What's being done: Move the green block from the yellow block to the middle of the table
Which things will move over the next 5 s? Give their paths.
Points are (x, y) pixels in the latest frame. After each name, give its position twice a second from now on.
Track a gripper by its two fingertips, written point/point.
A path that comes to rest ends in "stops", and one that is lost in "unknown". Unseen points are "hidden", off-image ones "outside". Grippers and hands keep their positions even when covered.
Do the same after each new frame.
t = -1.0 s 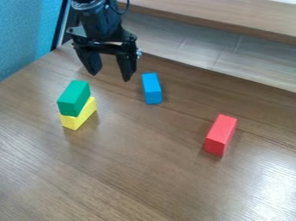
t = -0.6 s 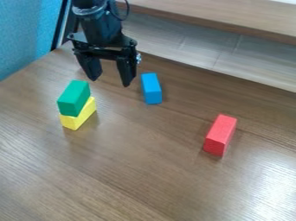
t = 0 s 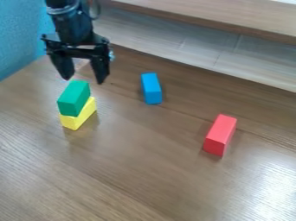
green block: (74, 98) (74, 98) (74, 98) (74, 98) (89, 96) (115, 112) (138, 142) (143, 155) (144, 158) stops
black robot gripper: (68, 79)/(100, 84) (50, 90)/(82, 94) (50, 100)/(80, 102) (58, 109)/(84, 112) (77, 107)/(98, 111) (102, 121)/(123, 128) (122, 150)/(144, 160) (124, 162)/(150, 173) (117, 161)/(148, 176) (106, 121)/(140, 130) (83, 102)/(116, 108)

